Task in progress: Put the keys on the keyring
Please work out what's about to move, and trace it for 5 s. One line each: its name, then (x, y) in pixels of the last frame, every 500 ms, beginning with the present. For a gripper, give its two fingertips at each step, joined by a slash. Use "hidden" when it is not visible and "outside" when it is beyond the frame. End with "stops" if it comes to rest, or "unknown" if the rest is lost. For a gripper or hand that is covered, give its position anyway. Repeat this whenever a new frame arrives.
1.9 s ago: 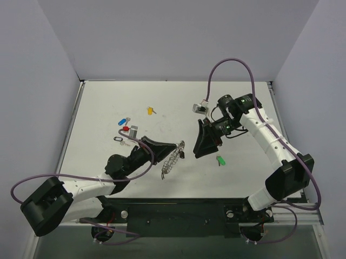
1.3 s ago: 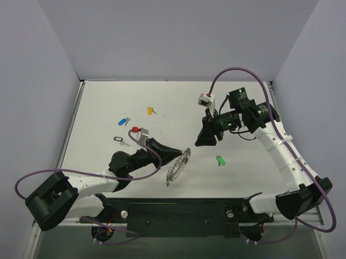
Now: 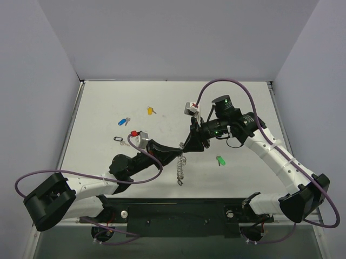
large metal keyring with small rings and black tag: (181, 162) (185, 162) (184, 165) (181, 164) (182, 164) (182, 165) (188, 164) (188, 171) (188, 172) (193, 173) (192, 172)
robot's left gripper: (182, 150)/(182, 150) (182, 150)/(182, 150) (182, 151)/(182, 151) (183, 152)/(183, 152) (183, 152)/(183, 152) (183, 152)/(183, 152) (170, 146)/(172, 152) (176, 152)/(181, 161) (186, 157)/(189, 164) (190, 157)/(192, 162) (192, 161)/(192, 161)
robot's right gripper: (183, 150)/(184, 146) (183, 154)/(184, 150) (184, 153)/(184, 151) (184, 154)/(184, 152) (184, 154)/(184, 153) (184, 154)/(184, 153) (189, 155)/(189, 154) (193, 161)/(193, 160) (194, 162)/(195, 161) stops

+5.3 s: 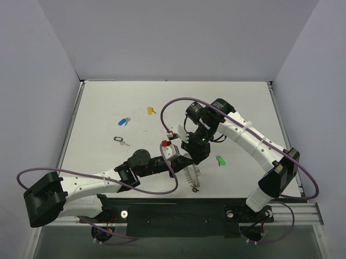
robot's left gripper: (193, 162)/(193, 162) (187, 161)/(187, 161) (188, 155)/(188, 155) (188, 156)/(188, 156) (187, 157)/(187, 157) (187, 156)/(187, 156) (187, 157)/(187, 157) (183, 158)/(186, 164) (187, 158)/(191, 164) (191, 155)/(195, 161) (195, 159)/(197, 162)
robot's right gripper: (196, 164)/(196, 163) (196, 162)/(196, 156) (199, 165)/(195, 157) (194, 158)/(192, 152) (191, 158)/(190, 155) (191, 158)/(190, 156) (191, 159)/(190, 158) (197, 161)/(197, 160) (198, 161)/(198, 159) stops

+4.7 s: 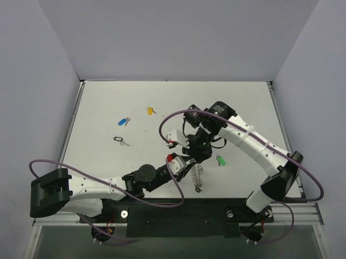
large metal keyring with small rings and black tag: (197, 172) (196, 172) (198, 173) (194, 168) (187, 165) (185, 165) (182, 164) (181, 165) (185, 170) stops
robot's left gripper: (193, 157)/(196, 162) (196, 160)/(197, 162) (197, 162)/(197, 162) (193, 160)/(193, 160) (186, 156)/(186, 156) (183, 151)/(183, 151) (178, 154)/(178, 154) (178, 155)/(178, 155) (185, 159)/(185, 159) stops
robot's right gripper: (199, 163)/(198, 161) (199, 163)/(199, 162) (200, 163)/(199, 162) (201, 160)/(200, 154) (190, 163)/(192, 158) (185, 158)/(186, 155) (197, 153)/(198, 145) (200, 167)/(195, 153) (194, 164)/(190, 156) (190, 162)/(189, 158) (189, 161)/(188, 159)

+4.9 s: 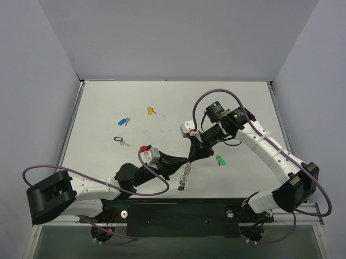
large metal keyring with small rings and black tag: (186, 169) (190, 169) (195, 170) (197, 169) (195, 170) (195, 171) (196, 172) (196, 172) (194, 170) stops
robot's left gripper: (187, 159)/(187, 159) (183, 155)/(187, 163) (188, 154)/(193, 163) (192, 158)/(196, 165) (194, 155)/(196, 160) (196, 158)/(197, 162) (197, 162)/(197, 162) (194, 164)/(194, 164) (194, 161)/(194, 161) stops
robot's right gripper: (189, 161)/(188, 159) (192, 161)/(192, 159) (197, 160)/(197, 159) (198, 161)/(198, 159) (199, 162)/(198, 160) (199, 163)/(198, 161) (199, 163)/(199, 162) (201, 162)/(199, 154) (199, 163)/(196, 156) (197, 162)/(195, 159) (196, 163)/(195, 160)

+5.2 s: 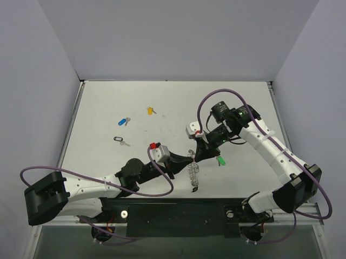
robot's left gripper: (193, 159)/(193, 159) (188, 155)/(191, 160) (182, 151)/(188, 160) (192, 155)/(195, 160) (194, 159)/(195, 160) (195, 160)/(195, 160) (195, 159)/(195, 159) (195, 160)/(195, 160) (191, 160)/(191, 160) stops

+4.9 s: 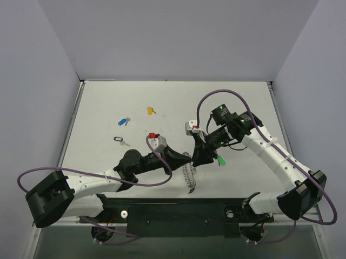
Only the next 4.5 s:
robot's left gripper: (191, 159)/(191, 159) (191, 158)/(191, 158) (191, 158)/(191, 158) (191, 158)/(191, 158) (188, 154)/(189, 157) (186, 153)/(189, 159) (188, 157)/(190, 161) (191, 160)/(191, 160) (188, 161)/(188, 161) (187, 161)/(187, 161)

